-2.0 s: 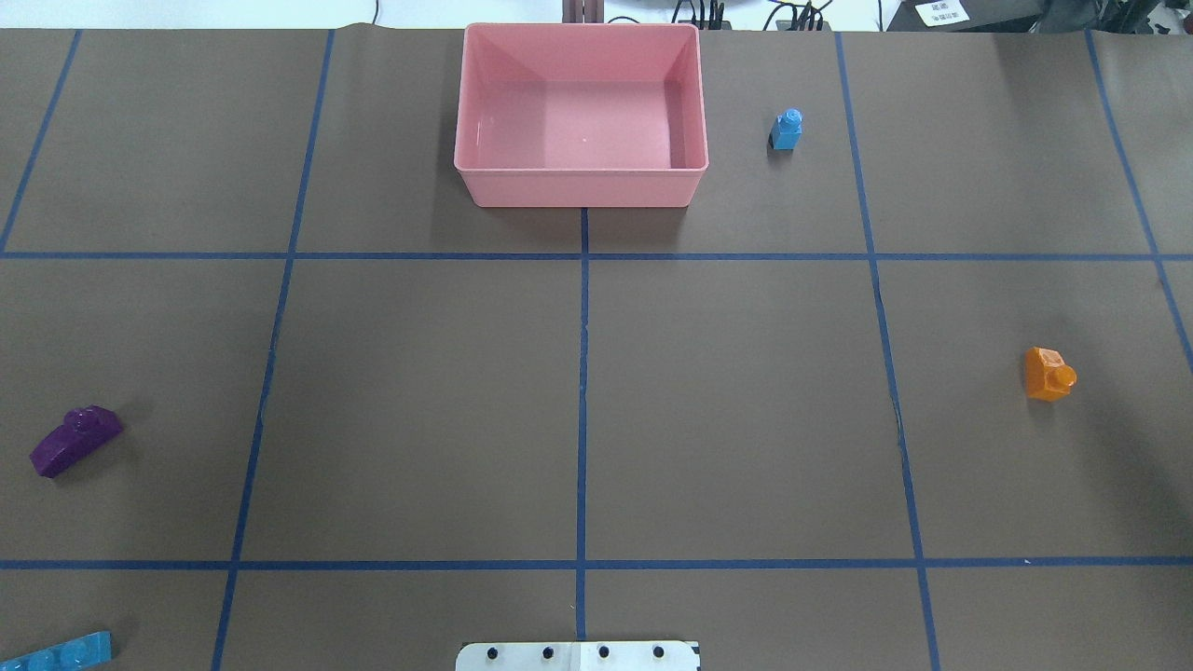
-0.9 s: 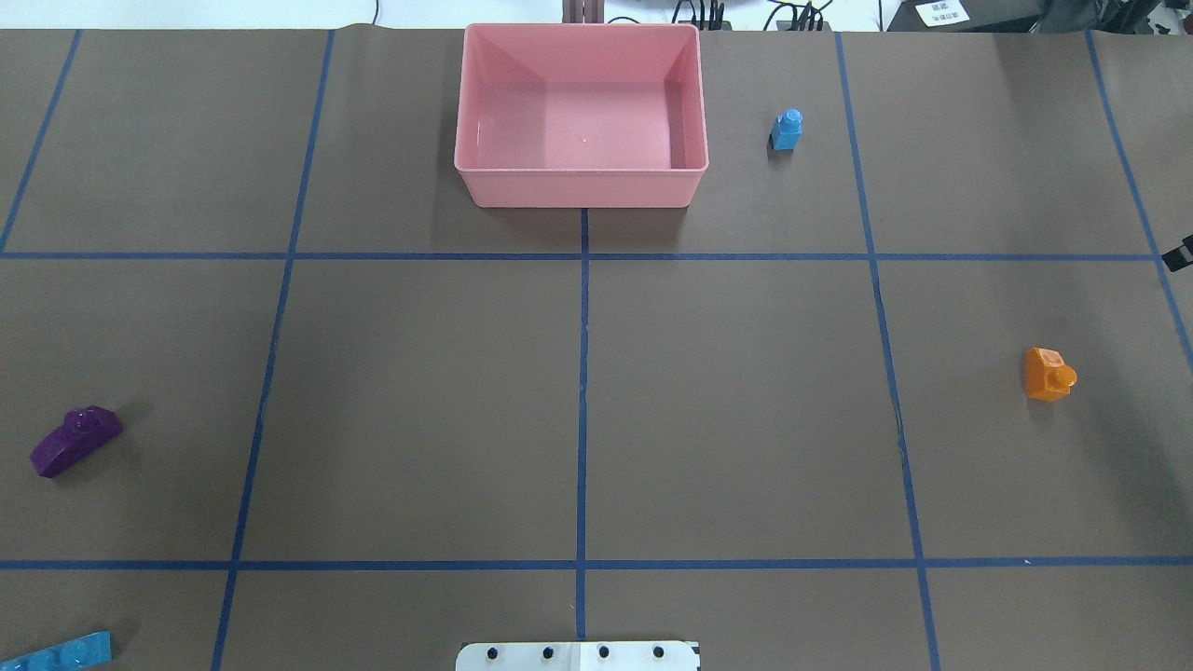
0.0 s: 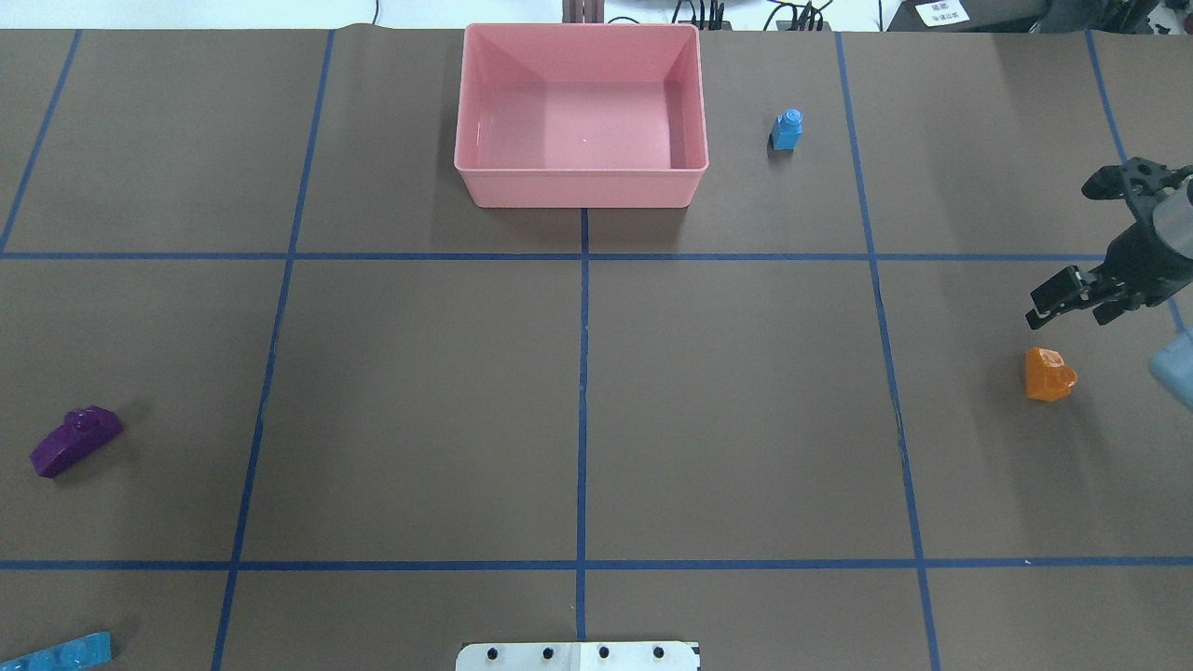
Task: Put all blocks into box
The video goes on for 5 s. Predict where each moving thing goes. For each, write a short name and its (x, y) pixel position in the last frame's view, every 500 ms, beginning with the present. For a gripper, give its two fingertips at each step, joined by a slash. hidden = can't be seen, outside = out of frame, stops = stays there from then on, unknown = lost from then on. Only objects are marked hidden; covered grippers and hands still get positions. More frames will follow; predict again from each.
orange block: (1049, 375) (1049, 375) (1043, 364) (952, 256) (800, 158) (695, 125) (648, 121) (625, 128) (622, 145) stops
purple block: (76, 440) (76, 440) (76, 440) (76, 440) (76, 440) (81, 439) (93, 436) (193, 373) (374, 254) (501, 139) (524, 84)
robot's left gripper: outside outside outside/(42, 332) (35, 367)/(71, 416) (60, 407)/(89, 458) (63, 414)/(88, 460) (78, 427)/(90, 449) (178, 375)/(194, 391) (359, 238)/(385, 243) (493, 120)/(519, 119) (507, 63)/(534, 60)
robot's right gripper: (1031, 324)/(1094, 319) (1016, 370)/(1078, 364) (1020, 380)/(1058, 375) (945, 246)/(971, 248) (773, 137)/(800, 143) (666, 121)/(691, 129) (622, 121)/(646, 130) (609, 103)/(646, 119) (683, 65)/(745, 91) (805, 92)/(866, 109) (795, 105)/(853, 124)

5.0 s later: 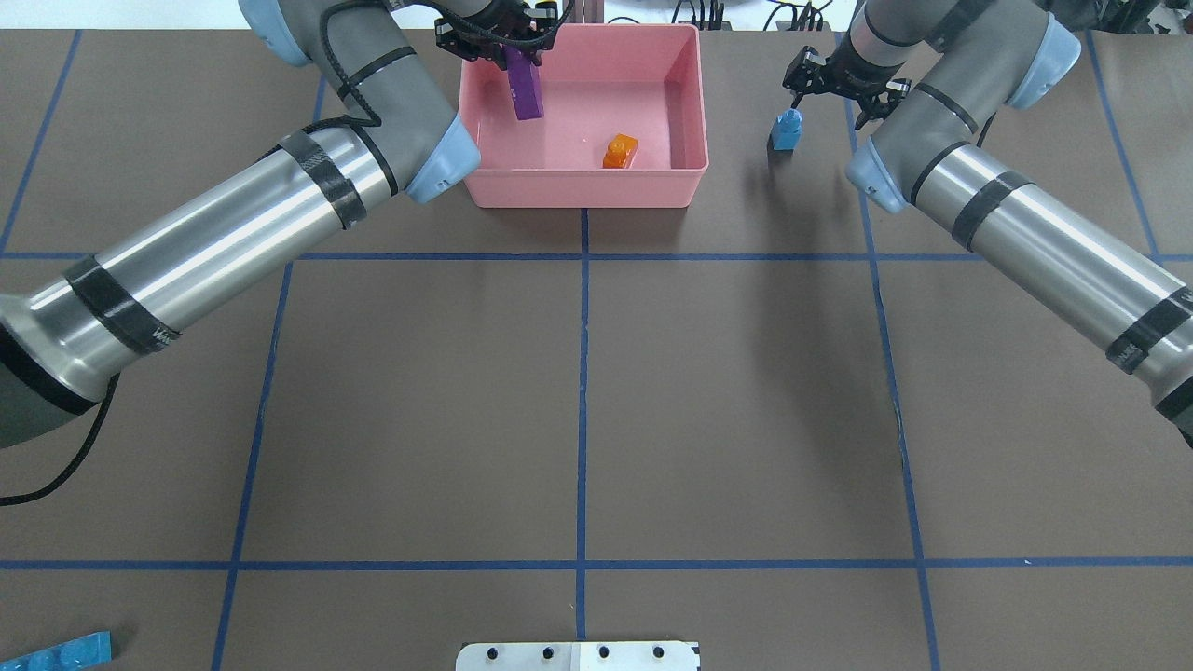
purple block: (524, 84) (539, 122) stops
small blue block: (787, 130) (787, 130) (795, 105) (805, 77) (742, 43) (646, 72) (595, 115) (585, 125) stops
long blue block: (58, 654) (58, 654) (58, 654) (58, 654) (58, 654) (58, 654) (58, 654) (58, 654) (58, 654) (54, 657) (78, 641)
robot's left gripper: (507, 63)/(534, 60) (483, 60)/(551, 53) (488, 57)/(556, 50) (451, 109)/(518, 101) (325, 193)/(391, 191) (173, 310)/(240, 324) (93, 445)/(148, 491) (41, 532)/(77, 598) (36, 590)/(57, 667) (50, 628)/outside (63, 647)/outside
robot's right gripper: (795, 105)/(853, 124) (761, 104)/(817, 127) (760, 129)/(802, 145) (787, 98)/(808, 106) (723, 50)/(747, 61) (626, 78)/(650, 88) (594, 63)/(646, 87) (774, 92)/(847, 121) (1040, 239)/(1123, 253) (1165, 327)/outside outside

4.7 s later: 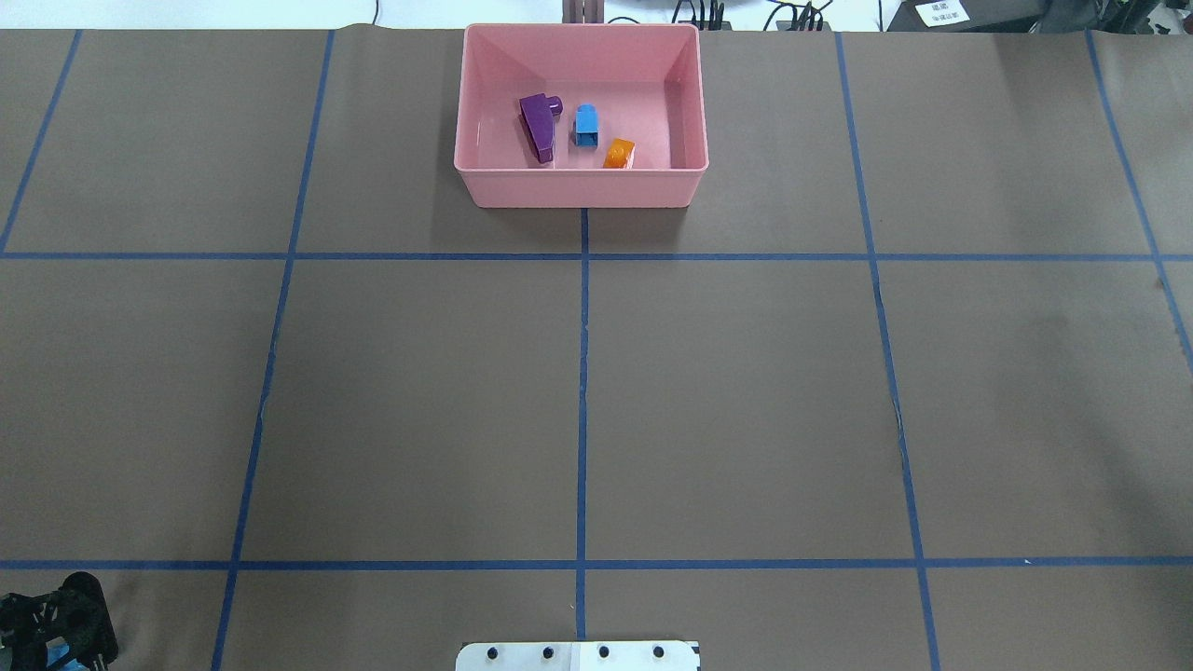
long blue block: (52, 658) (99, 626) (162, 572) (349, 335) (458, 141) (510, 42) (542, 68) (565, 101) stops
green block: hidden hidden hidden hidden hidden hidden hidden hidden hidden (863, 119) (668, 77)
robot's left gripper: (56, 635)/outside (73, 653)/outside (178, 548)/(193, 570) (349, 315)/(373, 329) (453, 115)/(481, 119) (497, 4)/(524, 1) (515, 18)/(557, 12) (524, 32)/(596, 21) (431, 116)/(507, 108) (241, 119)/(320, 138) (58, 109)/(133, 141)
robot's right gripper: outside outside outside outside outside outside outside outside (1171, 218)/outside (802, 118)/(831, 127) (645, 76)/(671, 86)

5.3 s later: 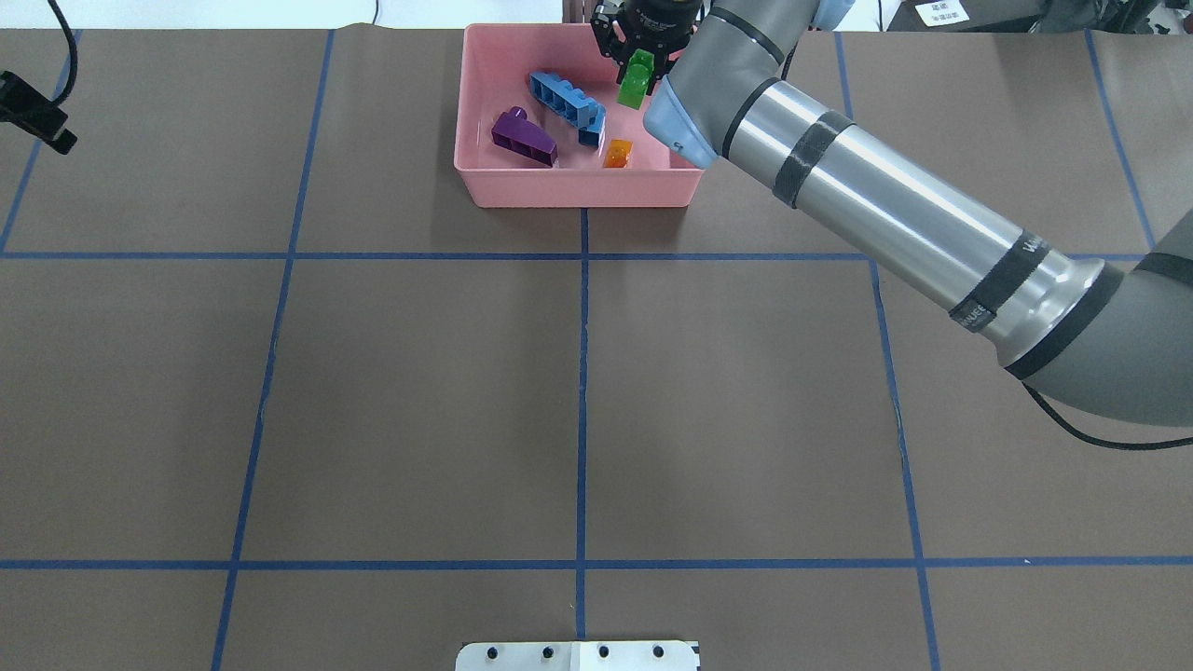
robot's left gripper: outside/(70, 145) outside/(14, 151) outside outside outside outside outside outside outside stops
robot's right gripper: (624, 80)/(649, 90) (623, 71)/(683, 94) (865, 90)/(928, 117) (1150, 212)/outside outside outside outside outside outside outside outside

